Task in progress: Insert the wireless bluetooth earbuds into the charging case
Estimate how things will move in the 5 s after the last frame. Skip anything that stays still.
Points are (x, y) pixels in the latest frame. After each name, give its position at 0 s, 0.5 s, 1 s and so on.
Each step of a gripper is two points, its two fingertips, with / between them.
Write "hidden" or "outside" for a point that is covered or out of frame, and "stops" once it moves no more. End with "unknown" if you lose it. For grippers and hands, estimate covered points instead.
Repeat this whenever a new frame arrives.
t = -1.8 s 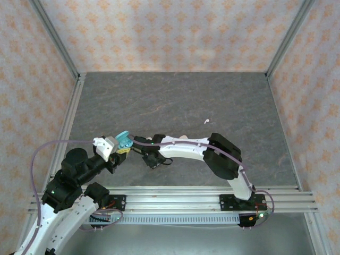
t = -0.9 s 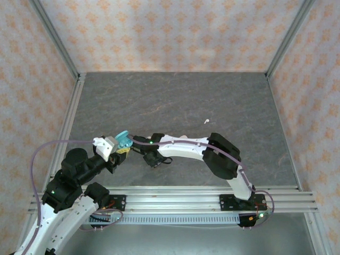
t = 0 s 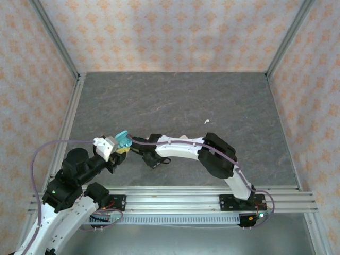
blue charging case: (124, 140) (126, 139) (135, 133) (145, 131) (154, 131) (159, 132) stops
robot's left gripper: (122, 143)/(127, 147) (124, 141)/(129, 146) (134, 136)/(138, 141) (145, 133)/(148, 138) (154, 133)/(157, 139) (159, 133)/(162, 139) stops
robot's right gripper: (157, 161)/(159, 159) (166, 152)/(169, 151) (175, 133)/(178, 132) (170, 132)/(174, 131) (164, 131)/(167, 130) (162, 134)/(165, 133) (164, 134)/(167, 133) (164, 134)/(166, 133) stops

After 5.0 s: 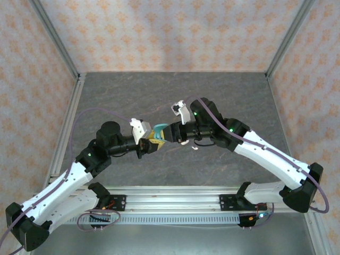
blue charging case: (161, 133) (161, 133) (161, 132) (161, 132) (161, 131) (162, 130) (163, 129) (164, 129) (164, 128) (164, 123) (162, 123)
robot's left gripper: (161, 135)/(163, 140) (161, 135)/(163, 140) (160, 135)/(163, 140) (161, 134)/(163, 140) (161, 133)/(163, 139) (161, 131)/(163, 137) (162, 131)/(164, 137) (163, 129)/(166, 135) (164, 127)/(166, 132) (163, 123)/(166, 128) (158, 117)/(168, 135)
robot's right gripper: (162, 133)/(166, 132) (161, 133)/(166, 132) (161, 133)/(166, 131) (163, 132)/(168, 130) (169, 131)/(174, 129) (179, 116)/(187, 116) (168, 116)/(176, 117) (168, 123)/(175, 124) (166, 122)/(171, 126) (165, 121)/(167, 124) (165, 121)/(167, 123)

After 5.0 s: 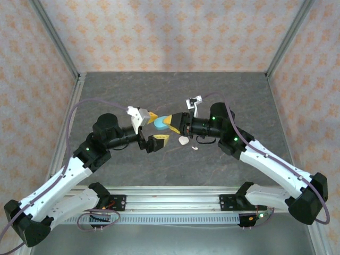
blue charging case: (162, 123) (163, 121) (142, 117) (138, 118) (137, 120) stops
robot's left gripper: (158, 117)/(168, 135) (132, 118)/(150, 130) (113, 122)/(135, 126) (110, 126)/(131, 127) (110, 129)/(131, 130) (124, 135)/(141, 137) (138, 145)/(153, 144) (151, 150)/(166, 150) (153, 149)/(169, 149) (153, 149)/(169, 149) (155, 141)/(171, 142)
robot's right gripper: (165, 121)/(166, 123) (165, 119)/(167, 121) (140, 115)/(143, 117) (134, 115)/(138, 118) (141, 119)/(147, 123) (168, 124)/(179, 126) (177, 139)/(189, 137) (182, 135)/(194, 133) (181, 141)/(193, 139) (182, 142)/(191, 140) (180, 140)/(187, 140)

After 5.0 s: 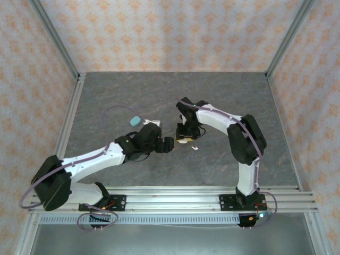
white charging case: (183, 139) (179, 123) (179, 120) (179, 120) (179, 117) (176, 113) (178, 108) (178, 106) (182, 114) (181, 117) (181, 117)
robot's left gripper: (155, 141)/(171, 142) (165, 128)/(177, 133) (175, 121)/(183, 125) (181, 121)/(183, 122) (181, 120)/(182, 121) (176, 115)/(177, 115) (179, 110)/(180, 111) (179, 110)/(182, 111) (160, 113)/(168, 120) (168, 119)/(175, 129) (178, 119)/(182, 124)
robot's right gripper: (180, 140)/(187, 140) (176, 120)/(182, 122) (177, 118)/(183, 122) (177, 119)/(183, 123) (178, 113)/(189, 120) (183, 105)/(187, 110) (180, 103)/(181, 105) (180, 106)/(181, 107) (183, 112)/(184, 112) (183, 114)/(184, 113) (182, 115)/(183, 114)

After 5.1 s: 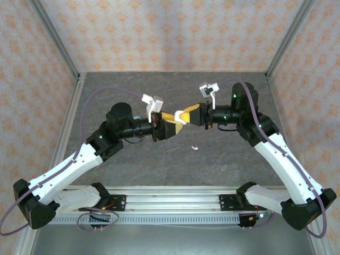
white charging case: (181, 117) (180, 119) (180, 119) (174, 120) (168, 123) (163, 127) (162, 133) (160, 134) (158, 136) stops
robot's left gripper: (178, 118)/(182, 124) (179, 119)/(181, 122) (179, 121)/(179, 121) (176, 126)/(176, 126) (167, 126)/(167, 127) (162, 131)/(163, 132) (161, 137)/(162, 137) (159, 138)/(160, 139) (157, 139)/(158, 140) stops
robot's right gripper: (182, 115)/(183, 114) (181, 117)/(182, 116) (181, 117)/(181, 115) (178, 117)/(180, 115) (180, 116)/(185, 114) (193, 136)/(199, 139) (196, 149)/(199, 151) (195, 152)/(197, 154) (195, 146)/(197, 147) (195, 143)/(197, 144) (193, 138)/(197, 140)

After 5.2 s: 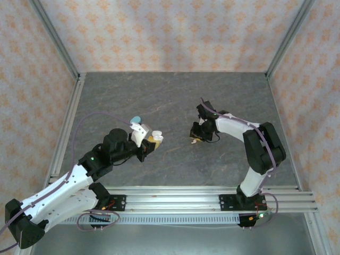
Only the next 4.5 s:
white charging case: (157, 137) (157, 137) (158, 137) (158, 137) (156, 138) (155, 139) (155, 140) (156, 140) (157, 141) (165, 140)
white earbud: (194, 142) (193, 143) (193, 143) (193, 144) (193, 144) (193, 145) (192, 147) (190, 150) stops
robot's left gripper: (157, 140)/(157, 141) (157, 140)/(158, 141) (157, 141)/(158, 141) (157, 140)/(158, 141) (155, 142)/(155, 143) (154, 143)/(155, 144) (154, 143)/(155, 144) (155, 144)/(155, 145) (156, 145)/(156, 145) (164, 143)/(164, 144)
robot's right gripper: (192, 137)/(196, 138) (194, 134)/(199, 136) (193, 139)/(199, 142) (193, 142)/(198, 145) (193, 142)/(197, 145) (194, 143)/(197, 145) (187, 138)/(190, 139) (190, 148)/(193, 147) (188, 142)/(195, 141) (192, 141)/(200, 144)

